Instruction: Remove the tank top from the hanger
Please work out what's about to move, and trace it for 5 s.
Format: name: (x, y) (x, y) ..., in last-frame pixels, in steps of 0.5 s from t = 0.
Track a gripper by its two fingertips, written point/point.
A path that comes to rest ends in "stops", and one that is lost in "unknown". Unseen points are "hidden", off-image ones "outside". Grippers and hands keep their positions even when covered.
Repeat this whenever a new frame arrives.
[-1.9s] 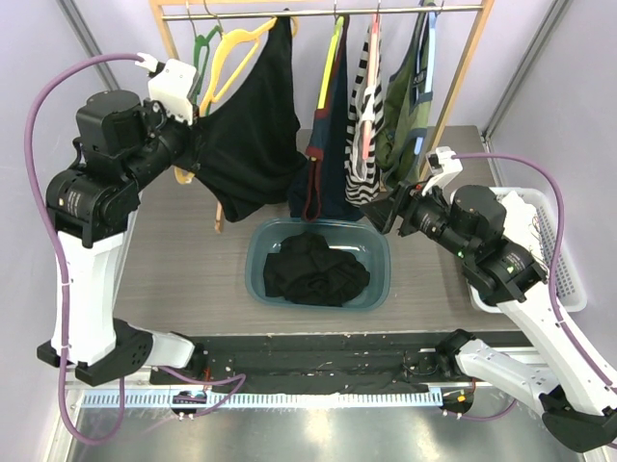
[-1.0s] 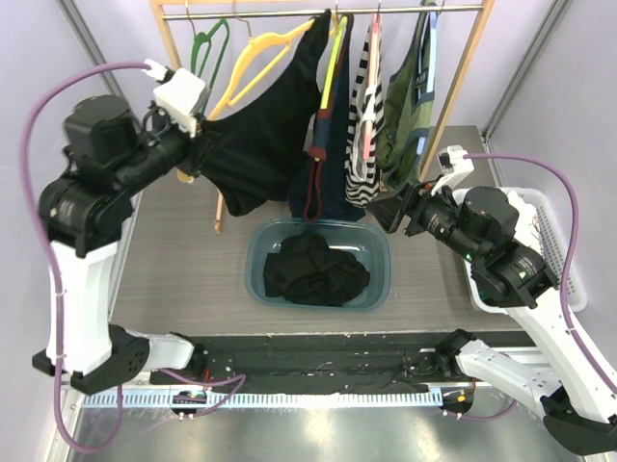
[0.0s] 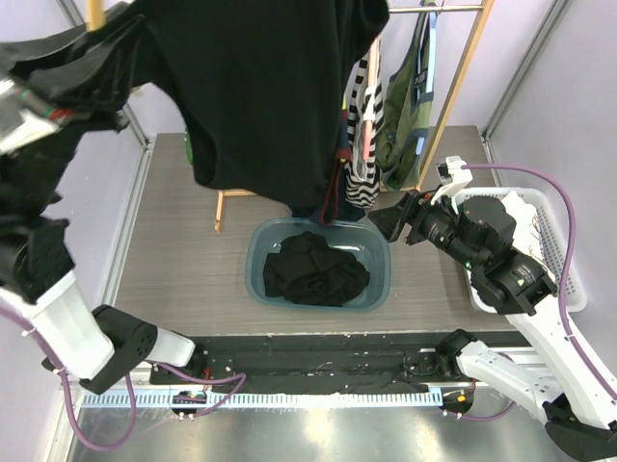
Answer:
black tank top: (265, 87) (270, 172) (291, 143) (313, 112) (312, 148) (304, 159) (305, 195) (311, 227) (314, 244) (312, 251) (312, 252)
orange-yellow hanger: (121, 0) (97, 10) (102, 5) (108, 0) (259, 22) (293, 32) (304, 98) (316, 162) (320, 196) (318, 207) (318, 209)
robot's left gripper: (132, 7)/(137, 12) (103, 68)/(109, 74) (156, 19)/(161, 24) outside (200, 56)/(203, 60) (202, 76)/(205, 79) (228, 143)/(230, 146) (261, 207)/(262, 210) (261, 223)/(262, 225) (257, 235)/(258, 238) (256, 235)/(257, 238)
robot's right gripper: (371, 213)/(394, 208) (369, 213)/(391, 208) (370, 213)/(393, 208) (370, 215)/(392, 210) (370, 220)/(392, 215) (375, 218)/(398, 213) (384, 218)/(407, 210) (385, 214)/(407, 203) (377, 216)/(400, 208) (384, 206)/(406, 201) (377, 203)/(397, 199)

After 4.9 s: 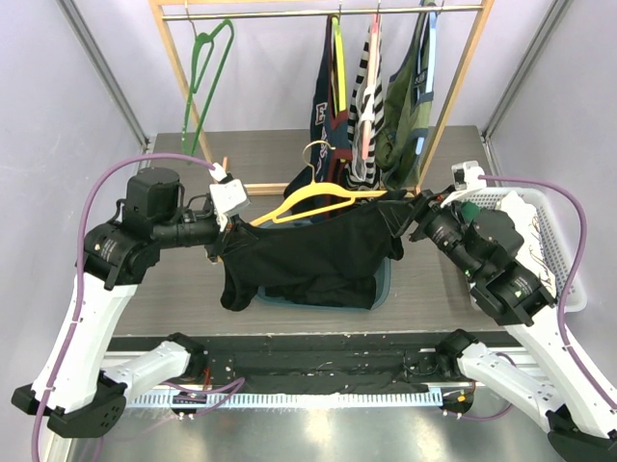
black tank top: (312, 252) (312, 253) (312, 252) (319, 248) (323, 249) (316, 256) (307, 256) (302, 242) (295, 234) (294, 250) (300, 264)
orange-yellow hanger: (318, 209) (318, 210) (318, 210) (318, 212) (318, 213) (320, 208) (324, 185) (313, 133) (301, 95) (315, 139) (332, 209)
lime green hanger: (339, 82) (339, 82) (339, 82) (339, 82) (339, 82) (339, 82) (339, 82) (333, 82) stops
robot's left gripper: (256, 235)/(257, 238) (255, 236)/(256, 238) (255, 236)/(256, 239) (255, 236)/(256, 239) (254, 237)/(255, 240) (254, 235)/(255, 238) (259, 208)/(260, 211) (262, 197)/(263, 200) (229, 147)/(231, 150) (256, 176)/(258, 178) (268, 226)/(268, 229)
robot's right gripper: (379, 202)/(398, 199) (387, 207)/(406, 203) (376, 204)/(384, 202) (403, 195)/(404, 195) (433, 197)/(433, 197) (428, 220)/(429, 220) (374, 222)/(379, 222) (360, 206)/(379, 189) (340, 214)/(360, 194) (366, 214)/(391, 185) (385, 221)/(410, 178)

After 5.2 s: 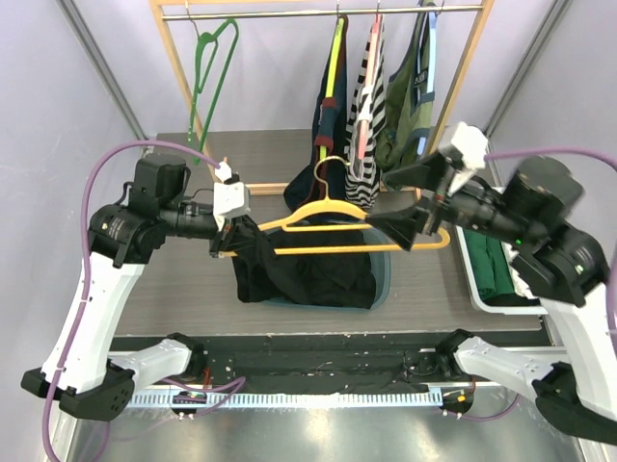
black tank top: (301, 267) (301, 269) (301, 269) (307, 261) (310, 257) (310, 254) stops
orange-yellow hanger: (333, 229) (333, 242) (335, 241) (361, 228) (381, 226) (386, 222) (377, 215) (372, 214) (370, 215) (389, 222) (434, 240)
robot's left gripper: (267, 238)/(267, 241) (267, 248)/(267, 251) (268, 245)/(268, 248) (267, 195)/(275, 240) (257, 167)/(276, 210) (268, 113)/(297, 143) (259, 208)/(270, 222) (267, 197)/(284, 202) (291, 192)/(301, 194) (290, 179)/(291, 179) (289, 161)/(289, 162)
robot's right gripper: (367, 215)/(389, 175) (351, 242)/(357, 204) (343, 226)/(343, 225) (367, 215)/(368, 213) (391, 213)/(393, 211) (390, 208)/(392, 206) (385, 200)/(387, 199) (371, 200)/(372, 199) (370, 200)/(372, 199) (379, 206)/(380, 205) (437, 239)/(439, 237)

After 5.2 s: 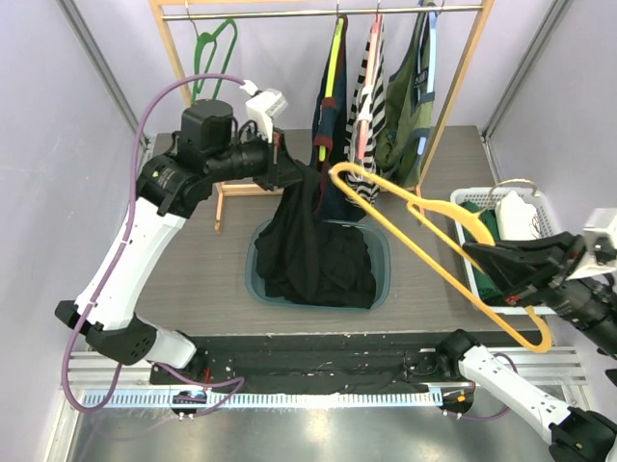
black tank top: (309, 250) (315, 266) stops
orange-yellow hanger: (448, 245) (459, 230) (408, 243) (378, 257) (360, 265) (350, 251) (327, 225) (265, 145) (208, 109) (230, 117) (241, 96)
robot's left gripper: (306, 174)/(306, 175) (319, 226)/(336, 249) (295, 198)/(304, 242) (289, 217)/(295, 251) (291, 251)/(285, 272) (289, 253)/(289, 254) (257, 232)/(257, 234) (203, 189)/(204, 191) (183, 151)/(184, 151) (214, 138)/(215, 138) (222, 118)/(223, 118)
robot's right gripper: (464, 237)/(466, 235) (481, 215)/(483, 213) (412, 224)/(413, 222) (374, 250)/(374, 248) (369, 252)/(369, 249) (363, 238)/(364, 236) (376, 232)/(396, 199) (420, 188)/(454, 169) (437, 172)/(474, 164) (423, 169)/(457, 162) (413, 176)/(445, 170)

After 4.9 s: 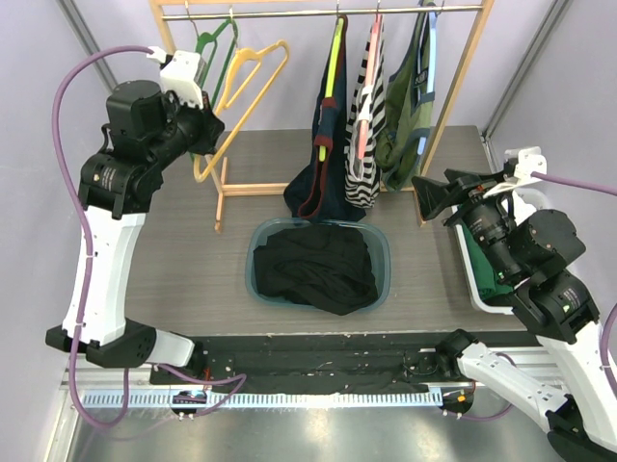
orange-yellow hanger: (240, 99) (249, 80) (247, 77) (240, 73) stops
robot's left gripper: (220, 123)/(222, 123) (234, 101)/(235, 101) (232, 98)/(233, 98) (225, 97)/(227, 98) (221, 103)/(224, 104) (191, 101)/(228, 103) (188, 102)/(228, 108) (189, 104)/(229, 111) stops
robot's right gripper: (414, 175)/(446, 169) (406, 182)/(437, 176) (409, 185)/(437, 179) (410, 187)/(435, 181) (412, 187)/(436, 181) (376, 146)/(409, 142) (302, 97)/(348, 92) (284, 114)/(332, 107) (334, 128)/(378, 129) (319, 113)/(363, 113) (338, 120)/(350, 119)

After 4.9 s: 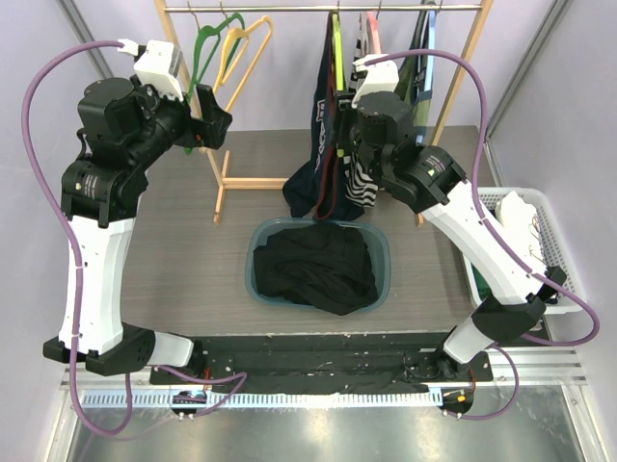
navy tank top with red trim: (325, 143) (325, 143) (323, 142) (321, 139) (321, 138) (320, 139) (320, 139) (318, 138) (316, 129) (316, 135) (327, 143)
lime green hanger: (338, 77) (342, 75) (335, 74) (329, 73) (331, 73) (321, 75) (325, 74) (322, 71) (333, 56) (330, 74) (345, 77)
robot's right gripper: (333, 120)/(353, 118) (347, 120)/(354, 119) (347, 114)/(354, 113) (337, 107)/(343, 106) (342, 94)/(352, 92) (318, 91)/(357, 84) (327, 119)/(346, 114) (329, 116)/(334, 114) (340, 107)/(346, 106) (342, 129)/(347, 127) (379, 162)/(384, 159)

